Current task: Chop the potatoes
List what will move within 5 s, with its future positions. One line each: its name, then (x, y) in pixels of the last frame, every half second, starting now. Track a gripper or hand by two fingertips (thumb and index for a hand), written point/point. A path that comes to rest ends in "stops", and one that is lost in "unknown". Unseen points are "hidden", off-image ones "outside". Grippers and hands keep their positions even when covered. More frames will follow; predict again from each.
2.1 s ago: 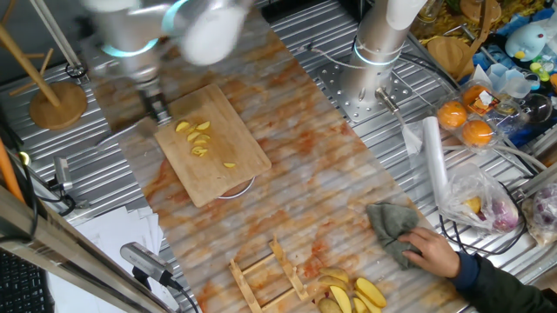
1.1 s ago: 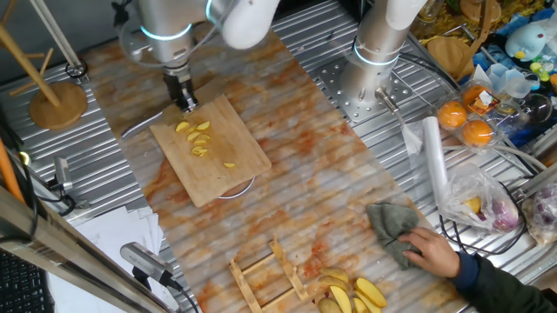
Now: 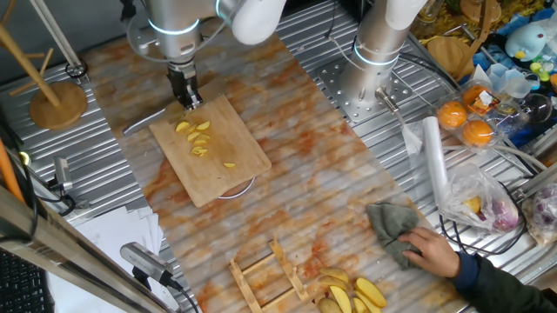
steel cleaver: (182, 104) (182, 104) (172, 103) (161, 103) (163, 109) (167, 113) (169, 115) stops
gripper: (188, 111)/(188, 111) (187, 111)/(187, 111) (170, 107)/(170, 106) (169, 110)/(169, 110) (171, 117)/(171, 117) (174, 119)/(174, 119) (177, 120)/(177, 120) stops

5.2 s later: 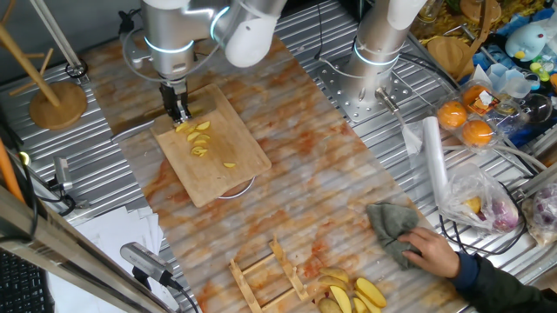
steel cleaver: (171, 118) (171, 118) (171, 116) (170, 110) (169, 107) (166, 108) (166, 112) (167, 114) stops
gripper: (177, 125)/(176, 124) (177, 125)/(176, 125) (177, 124)/(177, 124) (175, 127)/(175, 126) (174, 112)/(174, 111) (172, 113)/(172, 113) (172, 121)/(172, 120) (173, 120)/(173, 120) (173, 123)/(173, 123) stops

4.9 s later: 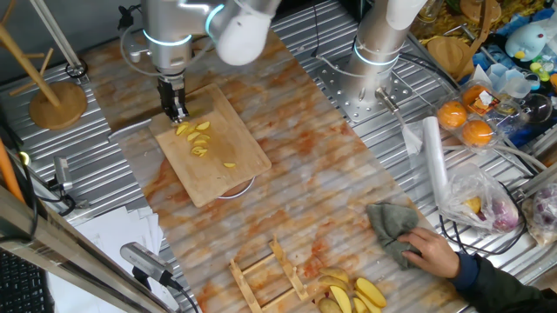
steel cleaver: (168, 116) (173, 122) (176, 126) (176, 129) (176, 131) (176, 132) (176, 132) (176, 132) (180, 138) (198, 152) (203, 157)
grey-green cloth: (394, 233) (394, 233) (393, 232) (386, 226) (380, 221) (374, 217) (268, 168) (208, 142) (244, 137) (369, 225) (398, 248)
human hand on the right: (403, 252)/(399, 238) (403, 252)/(399, 238) (402, 251)/(397, 236) (395, 243)/(389, 225) (388, 235)/(381, 213) (382, 229)/(374, 204) (277, 182)/(264, 165) (215, 154)/(199, 143) (255, 151)/(240, 133) (379, 246)/(367, 223) (403, 269)/(396, 246)
gripper: (174, 125)/(174, 125) (182, 125)/(182, 125) (183, 129)/(183, 129) (183, 136)/(182, 136) (180, 138)/(180, 138) (181, 137)/(180, 137) (181, 136)/(181, 136) (181, 137)/(181, 136) (188, 141)/(188, 141) (205, 157)/(205, 157) (211, 164)/(211, 164)

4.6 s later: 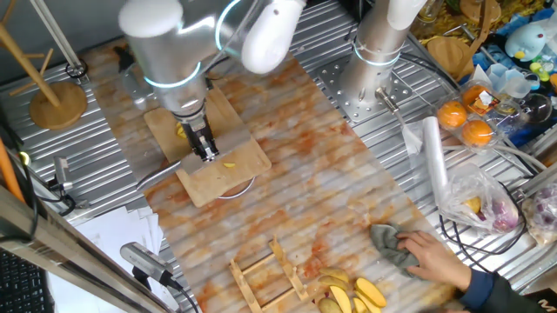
steel cleaver: (203, 155) (204, 158) (205, 161) (222, 187) (239, 213) (239, 215) (241, 217) (240, 235) (243, 246) (245, 248) (245, 252)
white roll of plastic bags: (436, 165) (436, 165) (436, 165) (436, 165) (437, 164) (496, 283) (508, 301) hidden hidden hidden hidden
human hand on the right: (407, 270)/(397, 246) (403, 269)/(396, 246) (398, 269)/(395, 245) (416, 225)/(420, 201) (433, 182)/(445, 157) (512, 283)/(515, 293) outside outside outside outside outside
gripper: (208, 160)/(208, 160) (211, 164)/(211, 163) (211, 164)/(211, 164) (222, 179)/(222, 178) (244, 210)/(244, 210) (249, 217)/(249, 217) (249, 219)/(249, 218) (250, 236)/(250, 236) (254, 247)/(254, 247) (253, 249)/(252, 248) (253, 255)/(253, 255)

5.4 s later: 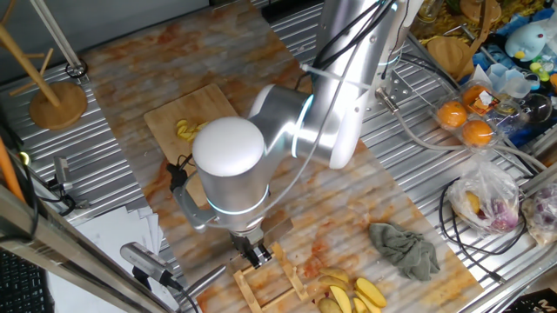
gripper: (253, 256)/(253, 256) (251, 258)/(251, 258) (251, 259)/(251, 259) (252, 259)/(251, 259) (251, 260)/(251, 259) (253, 259)/(252, 259) (255, 262)/(250, 256) (259, 256)/(249, 244) (261, 229)/(254, 219) (259, 198)/(258, 197) (264, 174)/(264, 174)

